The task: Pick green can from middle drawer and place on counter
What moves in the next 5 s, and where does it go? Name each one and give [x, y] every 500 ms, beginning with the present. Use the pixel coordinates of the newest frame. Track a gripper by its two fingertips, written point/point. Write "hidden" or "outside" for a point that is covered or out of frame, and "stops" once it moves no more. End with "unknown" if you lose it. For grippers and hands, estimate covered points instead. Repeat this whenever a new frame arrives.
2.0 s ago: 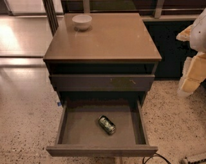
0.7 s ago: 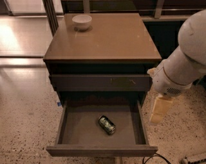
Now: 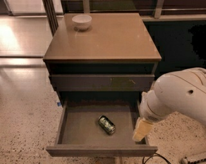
robot gripper: [135, 140]/[143, 94] [133, 137]/[142, 92] [128, 136]/[137, 94] [122, 137]/[129, 97] [119, 137]/[127, 99] [116, 141]/[123, 104] [109, 143]/[115, 109] [107, 142]/[114, 109] [102, 138]/[110, 109] [101, 137]/[109, 109] [100, 137]/[108, 109]

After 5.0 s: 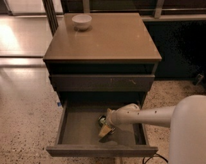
green can: [107, 125] [107, 125] [106, 126] [106, 126] [106, 126] [105, 118] [102, 110] [99, 95] [99, 85] [100, 79] [99, 61]
robot gripper: [100, 137]/[108, 109] [100, 134]/[107, 112] [100, 131]/[106, 115] [100, 129]/[105, 117] [100, 129]/[105, 116] [98, 122]/[103, 110] [96, 115]/[99, 102] [93, 99]/[96, 86] [92, 90]/[96, 77] [92, 84]/[96, 71] [91, 66]/[95, 53]

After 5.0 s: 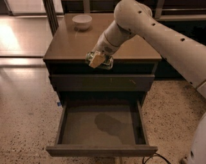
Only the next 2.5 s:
green can: [99, 61] [98, 50] [97, 45] stops
robot gripper: [91, 66]/[95, 53] [90, 55]/[94, 43] [90, 51]/[94, 38] [91, 51]/[94, 39] [91, 51]/[94, 38] [92, 57]/[95, 34]

